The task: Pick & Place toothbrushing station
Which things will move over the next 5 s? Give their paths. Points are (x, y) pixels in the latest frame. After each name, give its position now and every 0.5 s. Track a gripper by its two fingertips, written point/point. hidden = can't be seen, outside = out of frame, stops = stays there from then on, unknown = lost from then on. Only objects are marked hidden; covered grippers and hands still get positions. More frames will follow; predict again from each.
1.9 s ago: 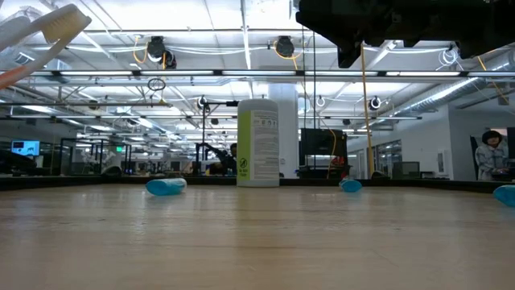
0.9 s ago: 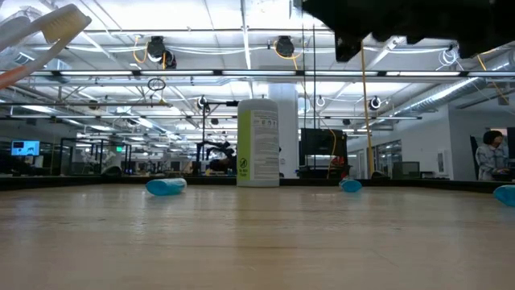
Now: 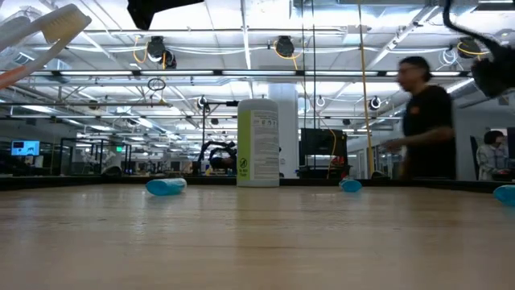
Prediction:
small blue mouthwash bottle: (512, 195) (512, 195) (492, 193) (484, 193) (482, 193) (482, 193) (475, 193) (466, 187) (379, 106) (335, 82) (327, 83)
robot's left gripper: outside (206, 7)/outside (206, 9)/outside (205, 9)/outside (204, 11)/outside (204, 11)/outside (204, 12)/outside (203, 13)/outside outside (249, 13)/outside (297, 49)/(306, 18)
robot's right gripper: outside outside (504, 192)/outside (440, 160)/(447, 160) (395, 129)/(398, 132) (484, 151)/(489, 154) (488, 183)/(495, 184) (493, 206)/(496, 205) (386, 130)/(386, 139) (339, 87)/(338, 94) (330, 92)/(328, 100)

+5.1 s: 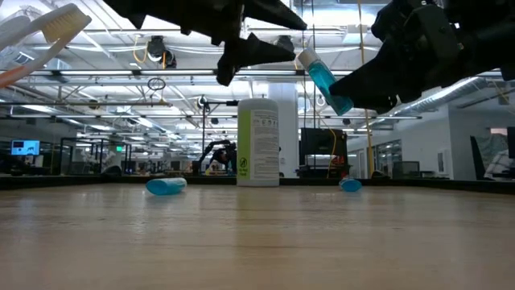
small blue mouthwash bottle: (326, 82) (325, 75) (325, 76) (325, 76) (325, 75) (326, 75) (325, 72) (321, 58) (303, 36) (271, 16) hidden
robot's left gripper: (295, 55)/(304, 27) (301, 63)/(311, 38) (304, 64)/(314, 41) (305, 63)/(314, 44) (307, 62)/(314, 43) (309, 57)/(314, 43) (311, 50)/(314, 40) (294, 32)/(296, 21) (293, 23)/(295, 12) (292, 19)/(294, 7) outside
robot's right gripper: (330, 92)/(328, 100) (329, 85)/(327, 94) (329, 84)/(327, 94) (329, 84)/(326, 94) (329, 84)/(326, 94) (329, 84)/(326, 94) (329, 83)/(326, 93) (328, 66)/(325, 79) (328, 45)/(323, 63) (333, 36)/(322, 69) (338, 58)/(328, 89)

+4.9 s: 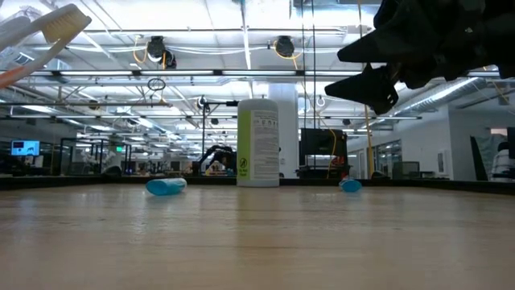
orange and white toothbrush: (39, 56) (39, 56) (39, 56) (39, 56) (39, 56) (35, 47) (33, 42) (32, 39) (30, 36) (28, 32) (27, 31)
robot's right gripper: (338, 60)/(328, 91) (339, 62)/(329, 92) (339, 64)/(329, 93) (339, 64)/(329, 93) (339, 66)/(329, 94) (340, 69)/(330, 97) (341, 71)/(331, 98) (342, 77)/(332, 102) (343, 80)/(333, 105) (343, 79)/(333, 105) (336, 81)/(330, 105)

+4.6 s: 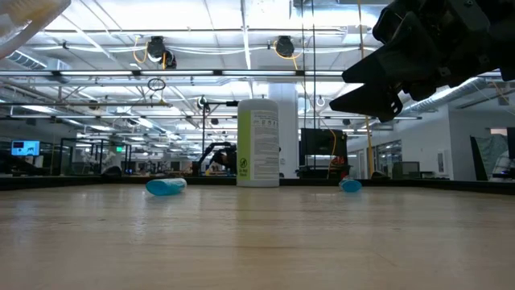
small blue mouthwash bottle: (350, 185) (350, 185) (350, 185) (350, 185) (350, 185) (342, 182) (329, 177) (314, 165) (291, 123) (267, 81) (268, 82)
robot's left gripper: outside outside outside outside (210, 65)/(221, 48) (215, 81)/(227, 64) (214, 81)/(224, 64) (215, 79)/(226, 61) (221, 81)/(237, 60) (235, 73)/(250, 50) (260, 81)/(275, 54)
robot's right gripper: (343, 79)/(333, 105) (331, 84)/(328, 108) (323, 93)/(324, 115) (351, 145)/(369, 145) (347, 164)/(365, 165) (347, 189)/(365, 187) (349, 187)/(358, 186) (308, 165)/(315, 166) (268, 91)/(272, 99) (268, 85)/(272, 92) (266, 80)/(270, 88)

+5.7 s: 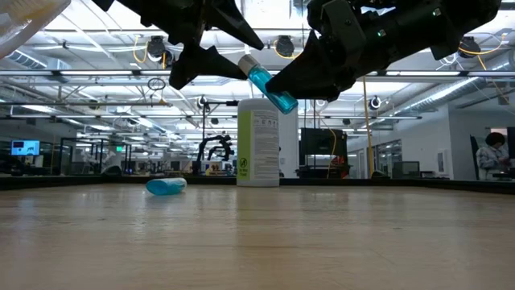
robot's left gripper: (249, 76)/(262, 48) (250, 75)/(256, 63) (250, 80)/(261, 56) (250, 81)/(261, 56) (253, 76)/(257, 64) (236, 57)/(239, 45) outside outside outside outside outside
robot's right gripper: (270, 88)/(273, 95) (272, 92)/(275, 98) (274, 93)/(276, 98) (274, 93)/(276, 98) (274, 93)/(276, 98) (277, 88)/(278, 98) (295, 113)/(294, 127) stops

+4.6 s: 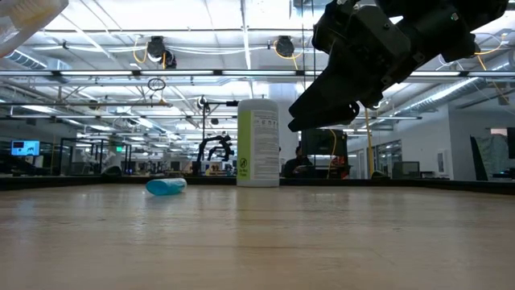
small blue mouthwash bottle: (166, 187) (166, 187) (166, 187) (166, 187) (166, 187) (166, 187) (166, 187) (167, 186) (167, 186) (154, 185) (189, 176)
robot's left gripper: outside outside outside outside outside outside outside (191, 134)/(206, 127) (175, 185)/(194, 179) (175, 192)/(184, 191) (219, 162)/(225, 160)
robot's right gripper: (294, 112)/(294, 126) (296, 116)/(296, 129) (305, 127)/(304, 139) (305, 128)/(304, 139) (305, 128)/(304, 139) (305, 128)/(304, 140) (305, 127)/(304, 140) (303, 124)/(303, 137) (303, 124)/(303, 137) (303, 124)/(302, 137) (294, 117)/(298, 130)

